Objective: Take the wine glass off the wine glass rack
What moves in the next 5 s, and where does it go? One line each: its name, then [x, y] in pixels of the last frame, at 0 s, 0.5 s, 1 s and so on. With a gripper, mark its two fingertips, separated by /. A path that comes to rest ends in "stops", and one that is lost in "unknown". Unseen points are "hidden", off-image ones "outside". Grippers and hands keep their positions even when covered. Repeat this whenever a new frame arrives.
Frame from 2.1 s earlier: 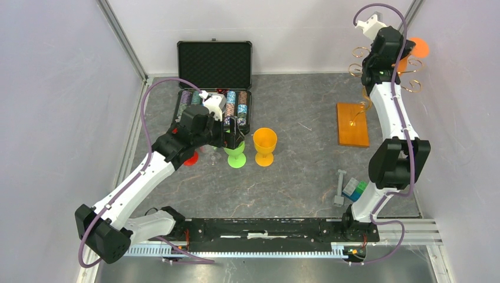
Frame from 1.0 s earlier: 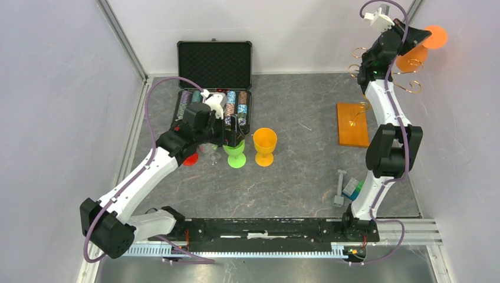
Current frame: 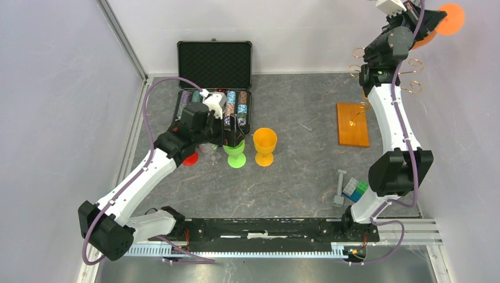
orange plastic wine glass: [429, 33] [414, 28] [359, 57] [322, 94] [293, 123] [293, 124] [295, 128] [296, 129] [292, 141] [289, 146] [288, 146]
robot's left gripper: [224, 132]/[244, 136] [227, 130]/[246, 134] [234, 127]/[251, 131] [247, 112]/[257, 114] [264, 125]/[272, 123] [280, 127]/[289, 126] [291, 129]/[291, 129] [300, 129]/[300, 129] [302, 144]/[302, 144] [293, 143]/[300, 147] [276, 117]/[298, 130]
robot's right gripper: [446, 10]/[446, 10] [457, 10]/[457, 10] [400, 47]/[400, 47] [325, 104]/[325, 104] [322, 109]/[322, 109] [321, 112]/[321, 112] [321, 119]/[321, 119] [324, 116]/[342, 113] [345, 115]/[368, 116] [351, 114]/[375, 115] [343, 89]/[360, 92]

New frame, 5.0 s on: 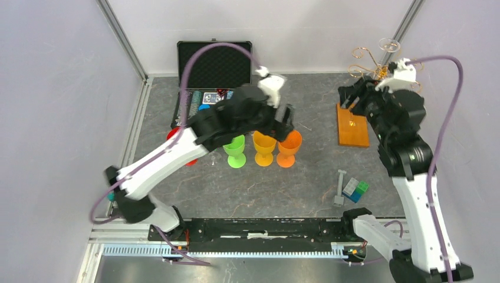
tall clear wine glass: [381, 61] [381, 61] [381, 61] [381, 61] [381, 61] [381, 61] [381, 59] [381, 59] [385, 59] [385, 56] [373, 49]
robot's left gripper: [271, 115]/[293, 128] [237, 118]/[260, 128] [233, 118]/[256, 128] [233, 119]/[256, 128] [231, 120]/[255, 129] stops
robot's right gripper: [341, 87]/[358, 89] [388, 40]/[396, 50] [410, 42]/[410, 53] [405, 35]/[407, 48] [396, 44]/[400, 55] [394, 48]/[396, 56] [393, 49]/[393, 51] [395, 48]/[395, 48] [401, 44]/[401, 44] [397, 51]/[397, 51] [385, 42]/[385, 42]

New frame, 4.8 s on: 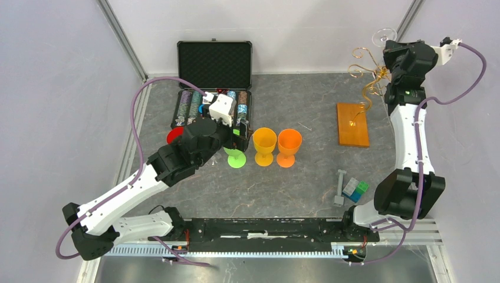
tall clear wine glass: [379, 52] [362, 43] [342, 31] [333, 53] [327, 84] [323, 98] [321, 103] [318, 104] [314, 102] [311, 93] [309, 85]
robot's left gripper: [228, 120]/[251, 129] [229, 120]/[252, 130] [231, 121]/[254, 131] [243, 118]/[263, 131] [289, 108]/[296, 138] [311, 84]/[319, 115] [325, 92]/[327, 112] [330, 105]/[330, 106] [323, 88]/[323, 88] [293, 53]/[293, 53] [292, 51]/[292, 51]
robot's right gripper: [391, 43]/[391, 43] [371, 37]/[371, 37] [351, 21]/[351, 21] [343, 46]/[343, 46] [340, 84]/[340, 84] [338, 97]/[338, 97] [338, 100]/[338, 100] [338, 102]/[338, 102] [338, 109]/[341, 109] [338, 119]/[338, 117] [339, 112]/[334, 110]

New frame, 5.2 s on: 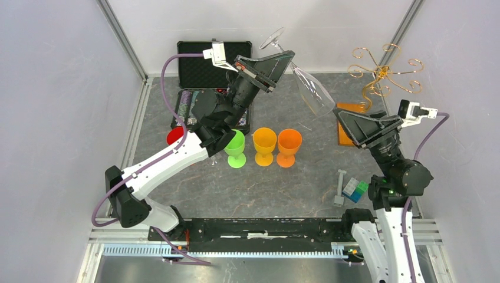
tall clear wine glass: [308, 82] [308, 82] [313, 85] [319, 89] [324, 87] [326, 88] [334, 95] [334, 125] [330, 142] [322, 145] [317, 142]
robot's left gripper: [292, 51]/[292, 51] [291, 50]/[291, 50] [298, 51]/[298, 51] [304, 63]/[304, 63] [303, 76]/[308, 79] [295, 79]/[302, 83] [247, 105]/[259, 111] [236, 127]/[251, 134] [231, 132]/[248, 139] [226, 131]/[245, 139] [219, 134]/[240, 141]
robot's right gripper: [340, 110]/[335, 107] [337, 104]/[333, 102] [334, 101]/[331, 100] [332, 105]/[331, 105] [334, 99]/[334, 98] [333, 96]/[333, 96] [338, 105]/[339, 105] [337, 133]/[338, 133] [336, 148]/[337, 148] [324, 150]/[325, 149] [319, 151]/[321, 150]

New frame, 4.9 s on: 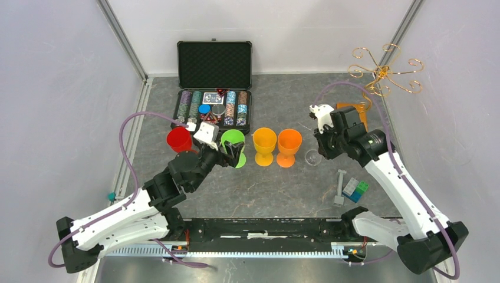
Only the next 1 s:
robot's left gripper: [222, 133]/[242, 141] [207, 135]/[230, 139] [176, 141]/[201, 142]
robot's right gripper: [320, 151]/[321, 150] [316, 148]/[320, 146] [316, 126]/[327, 120]

